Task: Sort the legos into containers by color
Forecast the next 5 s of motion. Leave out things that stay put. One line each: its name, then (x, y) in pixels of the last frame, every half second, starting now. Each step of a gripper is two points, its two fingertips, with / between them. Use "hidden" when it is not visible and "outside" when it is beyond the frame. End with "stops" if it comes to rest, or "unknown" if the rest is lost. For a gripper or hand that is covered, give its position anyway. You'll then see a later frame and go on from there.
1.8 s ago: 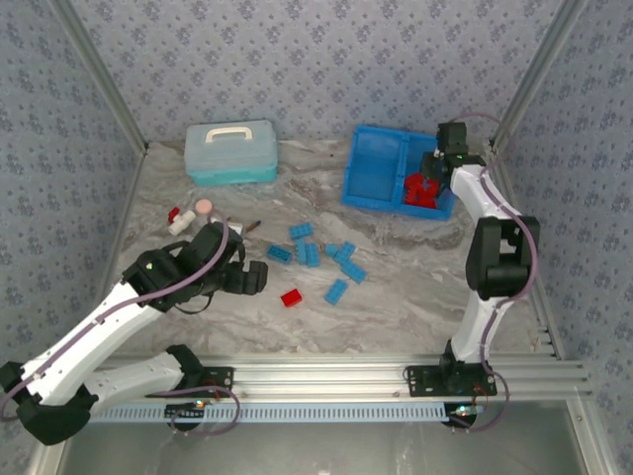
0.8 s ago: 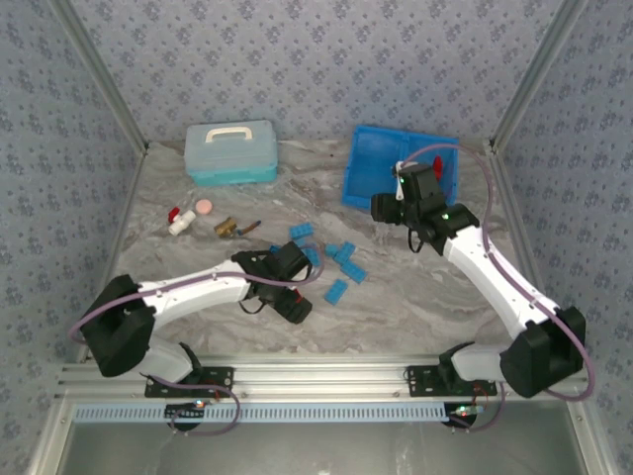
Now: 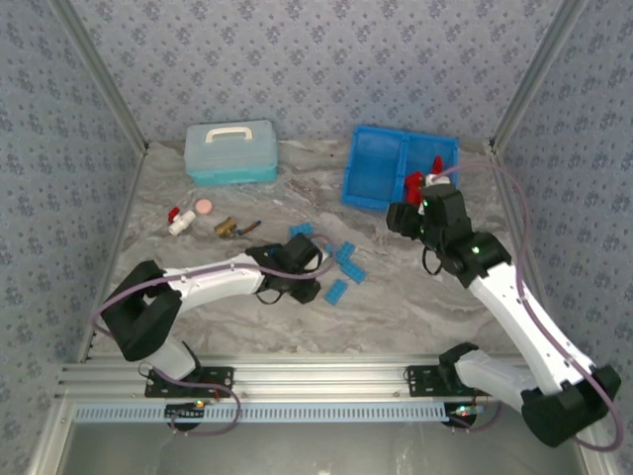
red lego brick: hidden (402, 192) (421, 188) (434, 187) (434, 188) (435, 190) (435, 190) (435, 190) hidden hidden (433, 191)
blue lego brick: (353, 271) (353, 271) (353, 271) (353, 271) (353, 271) (353, 271) (353, 271) hidden hidden (355, 184) hidden
robot's left gripper: (304, 285)/(312, 291) (405, 186)/(414, 189) (415, 173)/(431, 181) (406, 166)/(432, 178) (276, 180)/(313, 195) (243, 260)/(276, 275) stops
robot's right gripper: (395, 210)/(421, 214) (426, 249)/(449, 262) (440, 252)/(465, 265) (432, 251)/(461, 262) (358, 261)/(385, 249) (347, 278)/(367, 264) (349, 275)/(357, 269) (351, 175)/(363, 173) (357, 174)/(371, 173) (359, 178)/(375, 177) (330, 261)/(362, 264)

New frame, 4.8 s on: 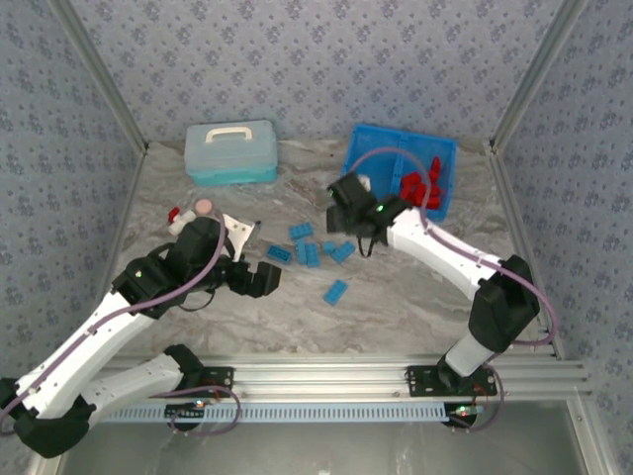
blue lego brick: (336, 291) (336, 291) hidden hidden (366, 183) (368, 185) hidden (367, 185) stops
blue lego brick: (343, 252) hidden (343, 252) (343, 252) (343, 252) (343, 252) (343, 252) (343, 253) (345, 249) (357, 228) (369, 206)
robot's right gripper: (337, 219)/(362, 219) (325, 282)/(354, 287) (332, 293)/(344, 295) (350, 217)/(363, 220) (365, 170)/(376, 172) (361, 167)/(377, 170) (346, 213)/(370, 218) (339, 243)/(364, 257) (340, 250)/(350, 257) (346, 204)/(357, 208) (370, 163)/(381, 165)

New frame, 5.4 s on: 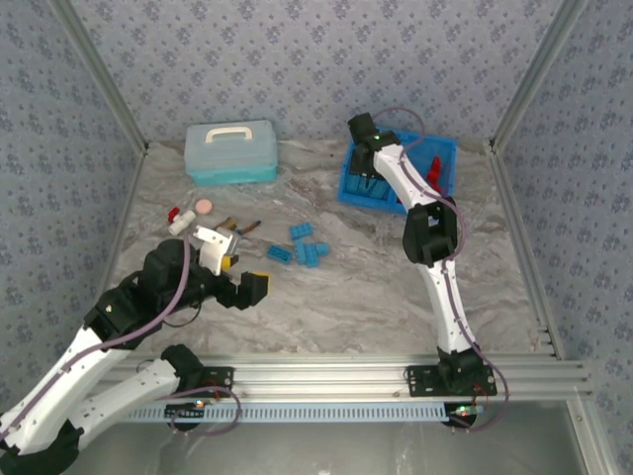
small blue lego brick: (322, 248) hidden hidden hidden hidden hidden hidden hidden (369, 176) stops
robot's right gripper: (361, 170)/(378, 173) (347, 172)/(368, 173) (320, 244)/(340, 244) (315, 247)/(328, 247) (321, 243)/(333, 244) (369, 156)/(381, 159) (362, 169)/(377, 172) (357, 167)/(374, 169) (309, 242)/(326, 239) (292, 253)/(306, 249) (291, 248)/(299, 246)

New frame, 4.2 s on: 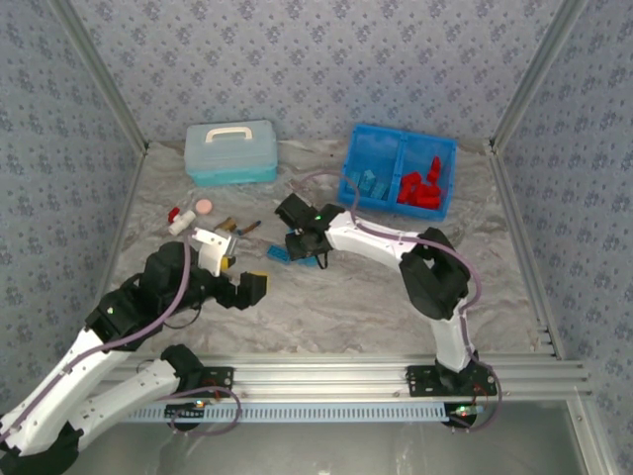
blue lego brick: (301, 251) (300, 251) (296, 250) (296, 249) hidden hidden hidden hidden (366, 162) stops
blue lego brick: (280, 254) (280, 254) (267, 252) stops
robot's right gripper: (297, 250)/(313, 246) (292, 253)/(305, 249) (291, 247)/(298, 245) (296, 251)/(305, 248) (351, 171)/(360, 172) (368, 162)/(377, 163) (363, 157)/(376, 159) (317, 232)/(332, 228) (314, 256)/(331, 252) (319, 243)/(329, 241) (353, 164)/(364, 165)

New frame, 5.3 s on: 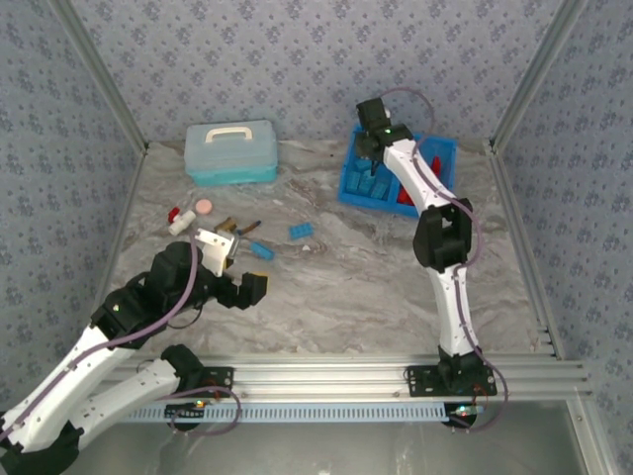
blue lego brick: (301, 231) (301, 231) (301, 231) (301, 231) (301, 231) hidden hidden hidden hidden (383, 161) (383, 161)
robot's left gripper: (234, 262)/(266, 277) (237, 261)/(269, 277) (234, 260)/(267, 276) (230, 261)/(262, 276) (229, 261)/(262, 276) (229, 261)/(262, 276) (229, 262)/(261, 276) (230, 262)/(262, 276) (232, 262)/(265, 276) (230, 261)/(264, 273) (214, 256)/(251, 260)
robot's right gripper: (365, 148)/(375, 150) (360, 159)/(374, 161) (340, 162)/(359, 161) (295, 221)/(326, 211) (290, 239)/(320, 229) (294, 232)/(309, 227) (321, 174)/(339, 171) (370, 144)/(388, 144) (364, 157)/(385, 155) (361, 147)/(387, 146) (288, 183)/(314, 170)

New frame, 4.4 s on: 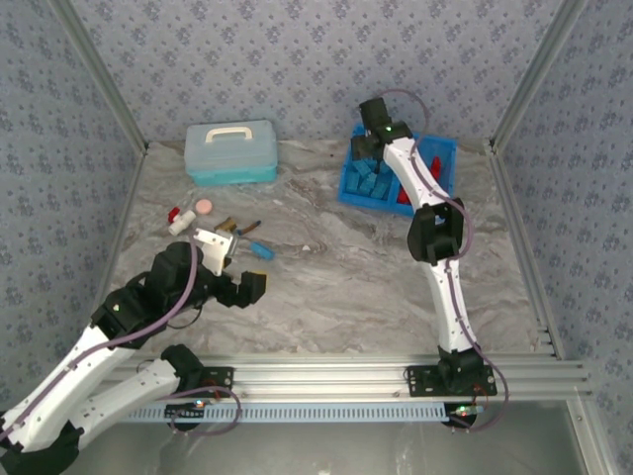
blue lego brick: (262, 250) hidden hidden hidden (263, 250) hidden hidden (379, 169) stops
robot's left gripper: (232, 262)/(265, 275) (221, 257)/(258, 262) (200, 267)/(238, 271) (202, 269)/(239, 274) (202, 270)/(239, 275) (202, 270)/(239, 274) (203, 269)/(240, 274) (203, 269)/(241, 274) (195, 256)/(235, 258) (158, 261)/(197, 252) (166, 255)/(201, 247)
robot's right gripper: (361, 151)/(387, 149) (312, 163)/(340, 153) (259, 239)/(280, 225) (259, 256)/(273, 247) (257, 258)/(265, 252) (274, 200)/(283, 195) (359, 133)/(370, 132) (367, 157)/(382, 157) (361, 159)/(382, 159) (413, 219)/(450, 223) (426, 228)/(460, 232)

